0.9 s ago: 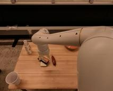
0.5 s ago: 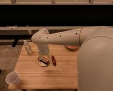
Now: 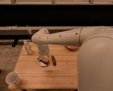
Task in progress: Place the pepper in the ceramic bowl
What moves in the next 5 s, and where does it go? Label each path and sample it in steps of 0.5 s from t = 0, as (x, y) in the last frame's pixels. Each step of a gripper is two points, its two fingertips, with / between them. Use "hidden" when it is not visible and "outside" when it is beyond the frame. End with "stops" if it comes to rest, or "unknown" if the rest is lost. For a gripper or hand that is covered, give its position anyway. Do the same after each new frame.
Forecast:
dark red pepper: (54, 61) (54, 61) (54, 61) (54, 61) (54, 61) (54, 61) (54, 61) (54, 61) (57, 57) (59, 53) (64, 49)
robot's right gripper: (40, 60)/(51, 59) (40, 60)/(51, 59) (40, 60)/(51, 59) (40, 60)/(51, 59) (44, 61)/(54, 60) (48, 62)/(57, 61) (49, 62)/(58, 61) (51, 63)/(57, 62) (54, 61)/(55, 61) (58, 55)/(59, 55) (64, 50)/(65, 50)

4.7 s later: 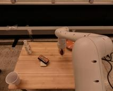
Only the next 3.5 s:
dark red pepper: (62, 52) (65, 48) (68, 44) (70, 42) (71, 43) (71, 44) stops
robot's right gripper: (61, 53)/(61, 53) (66, 48)/(67, 48) (67, 46)/(69, 46) (65, 43)/(74, 44) (65, 42)/(75, 42) stops

